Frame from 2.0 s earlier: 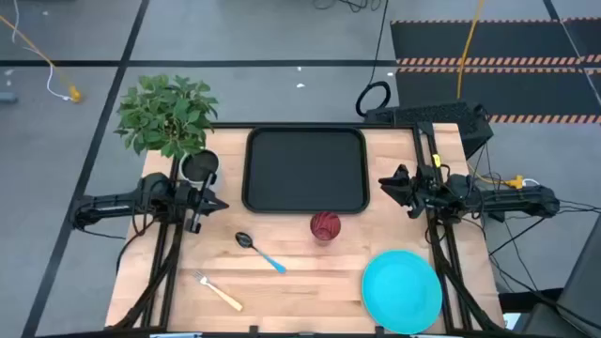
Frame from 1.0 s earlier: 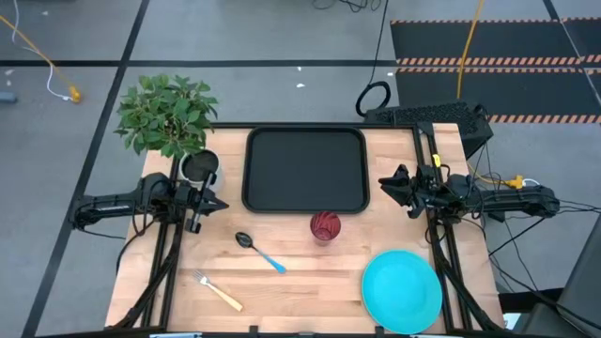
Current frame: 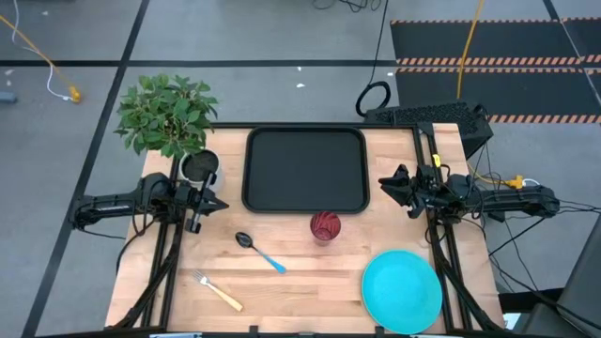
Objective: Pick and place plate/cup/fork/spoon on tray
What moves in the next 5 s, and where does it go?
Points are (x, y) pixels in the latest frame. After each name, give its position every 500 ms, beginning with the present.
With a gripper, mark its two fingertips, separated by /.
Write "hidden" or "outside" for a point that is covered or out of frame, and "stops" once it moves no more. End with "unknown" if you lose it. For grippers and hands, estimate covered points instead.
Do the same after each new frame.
red cup: (325, 228) (325, 228) (325, 228) (325, 228) (325, 228) (325, 228) (325, 228) (327, 217) (332, 188) (338, 160) (343, 134)
robot's left gripper: (228, 207)/(228, 207) (228, 206)/(228, 207) (226, 199)/(226, 200) (233, 193)/(233, 194) (256, 190)/(256, 190) (262, 191)/(262, 191) (263, 185)/(263, 186) stops
robot's right gripper: (379, 188)/(378, 182) (377, 187)/(377, 181) (371, 175)/(372, 168) (333, 196)/(333, 187) (335, 216)/(335, 207) (333, 216)/(334, 206) (330, 215)/(331, 203) (331, 220)/(332, 209) (333, 213)/(333, 213) (334, 169)/(334, 169) (355, 119)/(355, 119)

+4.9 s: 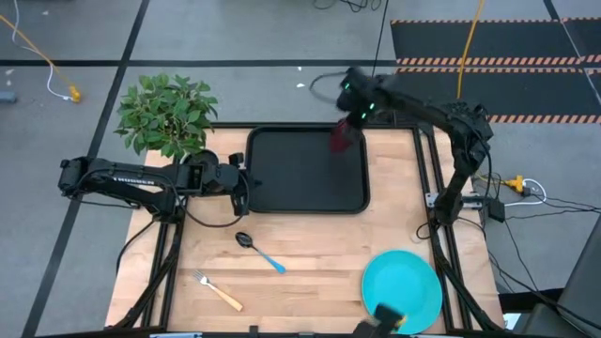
robot's right gripper: (348, 125)/(348, 125) (352, 116)/(352, 116) (352, 123)/(352, 123) (351, 120)/(353, 119) (349, 118)/(355, 111) (362, 128)/(369, 120) (374, 182)/(379, 173) (381, 216)/(383, 208) (385, 236)/(385, 230) (387, 253)/(386, 245) (388, 255)/(387, 246)

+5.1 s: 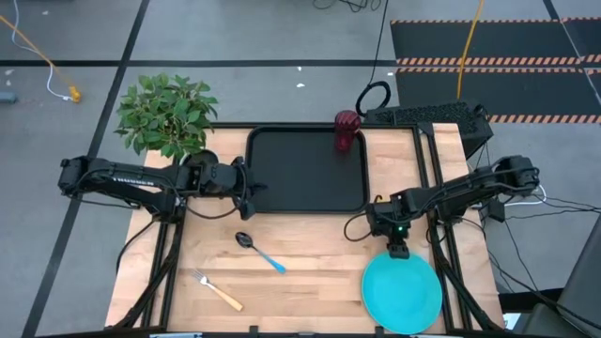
turquoise plate: (402, 291) (392, 300) (388, 301) (380, 291) (360, 268) (340, 249) (329, 238) (329, 244) (331, 256) stops
robot's left gripper: (268, 188)/(268, 188) (268, 189)/(268, 189) (268, 189)/(268, 189) (268, 189)/(268, 190) (268, 189)/(268, 190) (267, 190)/(267, 190) (268, 192)/(268, 193) (268, 194)/(268, 194) (268, 194)/(268, 195) (272, 192)/(272, 194) (277, 190)/(278, 204)
robot's right gripper: (390, 257)/(388, 249) (398, 265)/(397, 262) (389, 262)/(389, 262) (384, 259)/(384, 259) (354, 225)/(354, 225) (347, 209)/(347, 209) (343, 196)/(343, 196) (347, 181)/(347, 181) (348, 213)/(348, 213) (360, 203)/(360, 203) (358, 237)/(363, 231)

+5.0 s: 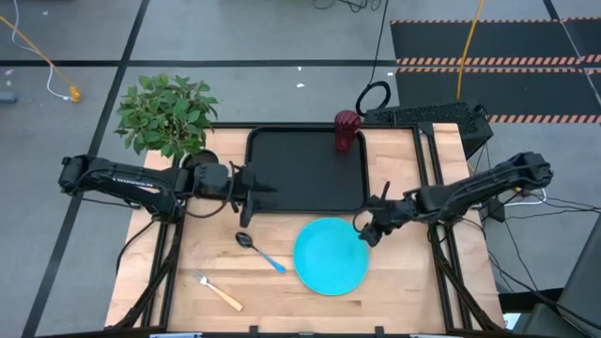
turquoise plate: (331, 256) (331, 256) (331, 256) (326, 257) (312, 246) (305, 211) (306, 180) (309, 175) (308, 176) (306, 178) (305, 180)
robot's right gripper: (358, 237)/(363, 231) (360, 241)/(365, 237) (359, 251)/(364, 247) (352, 254)/(356, 251) (342, 247)/(342, 247) (336, 208)/(336, 208) (338, 176)/(338, 176) (337, 173)/(337, 173) (336, 174)/(336, 174) (333, 176)/(337, 176) (330, 185)/(335, 182)

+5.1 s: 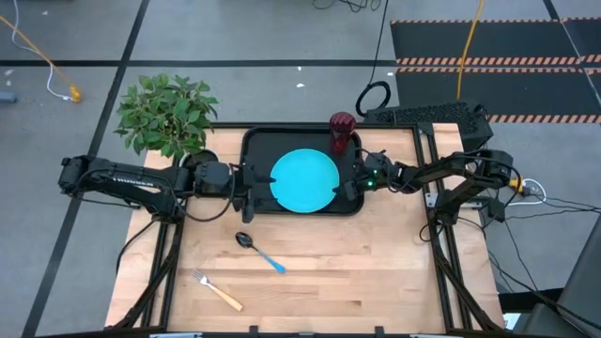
robot's left gripper: (276, 181)/(278, 199) (276, 180)/(278, 197) (275, 173)/(279, 190) (275, 169)/(279, 186) (276, 160)/(280, 178) (274, 152)/(280, 169) (274, 152)/(280, 169) (274, 152)/(280, 169) (274, 153)/(280, 169) (274, 154)/(280, 171) (276, 162)/(279, 179)
robot's right gripper: (331, 188)/(336, 184) (335, 182)/(340, 174) (345, 165)/(350, 154) (339, 146)/(343, 133) (337, 135)/(340, 122) (338, 137)/(341, 126) (347, 136)/(351, 124) (347, 135)/(350, 123) (339, 137)/(344, 124) (318, 173)/(323, 160) (320, 178)/(324, 166)

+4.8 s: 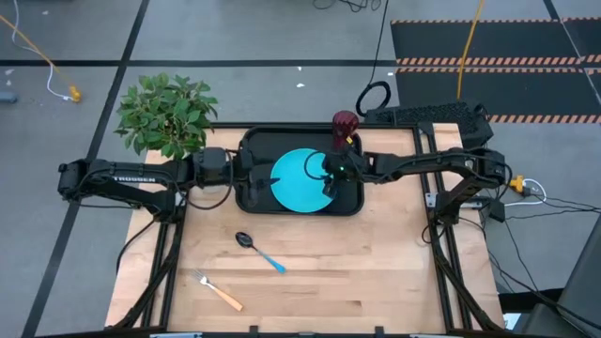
robot's left gripper: (276, 161)/(280, 179) (276, 162)/(279, 180) (276, 162)/(279, 180) (276, 162)/(279, 180) (275, 163)/(279, 181) (275, 163)/(279, 181) (275, 163)/(279, 181) (276, 162)/(279, 180) (271, 150)/(275, 169) stops
robot's right gripper: (320, 174)/(325, 162) (321, 186)/(324, 174) (319, 188)/(322, 176) (322, 181)/(325, 170) (327, 178)/(331, 166) (328, 177)/(332, 165) (325, 178)/(330, 166) (340, 208)/(342, 194) (344, 215)/(345, 204) (345, 219)/(346, 208) (346, 221)/(347, 213)

